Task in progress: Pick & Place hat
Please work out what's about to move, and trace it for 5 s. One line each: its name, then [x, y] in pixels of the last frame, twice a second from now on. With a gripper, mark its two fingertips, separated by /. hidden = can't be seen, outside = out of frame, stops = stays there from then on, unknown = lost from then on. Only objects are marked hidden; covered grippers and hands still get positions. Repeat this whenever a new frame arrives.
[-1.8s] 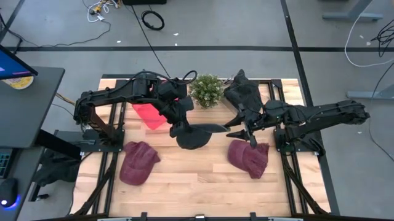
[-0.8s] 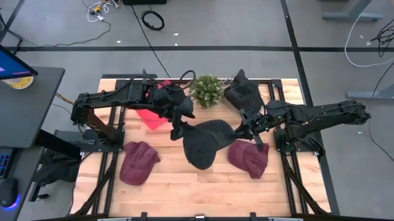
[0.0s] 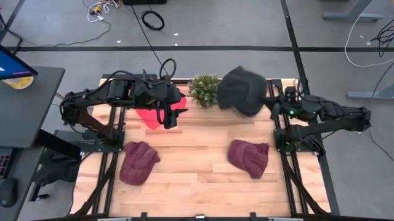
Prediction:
robot's right gripper: [259, 99]/[259, 98] [260, 93]/[260, 93] [256, 97]/[256, 97] [251, 103]/[251, 103] [253, 106]/[253, 106] [252, 110]/[254, 109] [250, 109]/[257, 108] [255, 117]/[260, 115] [258, 142]/[261, 137] [262, 158]/[264, 152] [261, 167]/[265, 157]

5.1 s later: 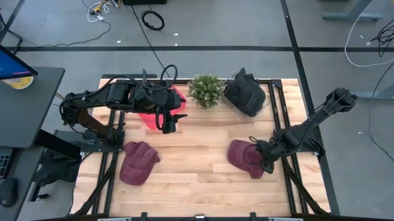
maroon cap: [249, 157] [248, 159] [248, 164] [236, 150] [236, 124] [243, 113] [243, 109] [237, 109] [230, 108] [222, 99] [201, 78]
robot's left gripper: [185, 102]/[187, 115] [185, 102]/[187, 115] [185, 102]/[187, 115] [185, 102]/[187, 115] [187, 102]/[187, 116] [200, 89]/[201, 104] [208, 87]/[207, 105] [215, 91]/[213, 108] [214, 99]/[214, 100] [204, 88]/[204, 89] [174, 75]/[175, 76]
robot's right gripper: [262, 166]/[266, 156] [260, 161]/[262, 158] [251, 167]/[251, 167] [242, 153]/[242, 153] [247, 127]/[247, 127] [273, 110]/[273, 110] [265, 111]/[265, 111] [250, 108]/[250, 108] [250, 105]/[250, 105] [247, 107]/[234, 99] [242, 84]/[236, 74]

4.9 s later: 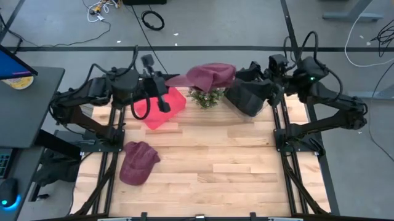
maroon cap: [206, 77] [179, 82] [171, 93] [167, 97] [164, 100] [163, 103] [162, 105] stops
robot's left gripper: [180, 76]/[180, 76] [155, 78]/[155, 79] [151, 88]/[151, 88] [150, 89]/[150, 90] [146, 88]/[146, 89] [155, 89]/[154, 89] [157, 90]/[156, 90] [160, 95]/[158, 96] [160, 89]/[155, 95] [160, 86]/[156, 98] [161, 110]/[160, 122]
robot's right gripper: [241, 85]/[234, 75] [238, 87]/[235, 79] [230, 92]/[229, 86] [230, 99]/[230, 98] [230, 100]/[230, 100] [229, 100]/[229, 100] [225, 102]/[225, 102] stops

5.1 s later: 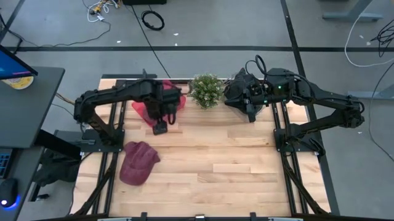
maroon cap: [139, 163] [139, 163] [139, 163] [139, 163] [139, 163] [139, 163] [139, 163] [139, 163] [143, 163] [160, 145] [172, 129]
robot's left gripper: [160, 117]/[162, 129] [155, 132]/[163, 141] [154, 135]/[164, 143] [134, 143]/[144, 149] [133, 148]/[143, 152] [132, 153]/[143, 158] [132, 157]/[143, 161] [136, 155]/[142, 157] [142, 156]/[143, 156] [160, 141]/[160, 141] [171, 126]/[171, 126]
robot's right gripper: [225, 104]/[225, 103] [224, 109]/[224, 107] [224, 112]/[224, 111] [223, 111]/[223, 110] [223, 111]/[223, 110] [223, 111]/[223, 110] [223, 111]/[223, 109] [223, 111]/[223, 109] [223, 110]/[223, 109] [224, 112]/[224, 111] [212, 119]/[211, 116]

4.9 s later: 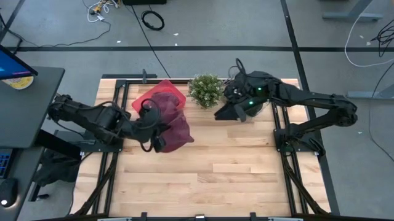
maroon cap: [171, 129] [177, 129] [179, 129] [185, 127] [191, 126] [199, 119] [209, 106] [209, 101] [210, 96] stops
robot's left gripper: [170, 127]/[170, 127] [176, 127]/[176, 127] [178, 127]/[178, 127] [182, 126]/[182, 126] [182, 125]/[182, 125] [177, 122]/[180, 133] [176, 113]/[179, 126] [178, 101]/[183, 112] [189, 103]/[192, 113] [191, 99]/[193, 105] [186, 98]/[186, 99]
robot's right gripper: [216, 119]/[216, 115] [196, 120]/[195, 117] [190, 121]/[189, 119] [190, 121]/[190, 119] [190, 121]/[190, 121] [197, 115]/[197, 115] [213, 93]/[212, 93] [216, 80]/[215, 80] stops

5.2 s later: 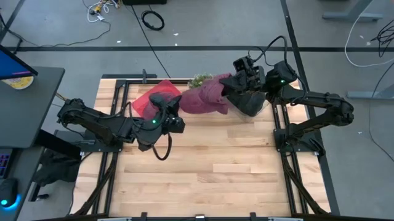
maroon cap: [208, 96] [194, 90] [178, 86] [169, 78] [163, 97] [161, 99] stops
robot's left gripper: [181, 96]/[181, 96] [166, 90]/[166, 91] [150, 88]/[150, 88] [139, 81]/[139, 82] [136, 85]/[136, 85] [130, 77]/[130, 77] [134, 90]/[134, 90] [138, 96]/[138, 96] [141, 106]/[141, 107] [144, 109]/[142, 114] [145, 100]/[145, 110]
robot's right gripper: [220, 81]/[216, 83] [232, 75]/[219, 81] [236, 78]/[222, 82] [230, 80]/[218, 85] [227, 81]/[217, 85] [226, 80]/[216, 84] [225, 80]/[216, 83] [224, 77]/[216, 81] [223, 78]/[215, 82] stops

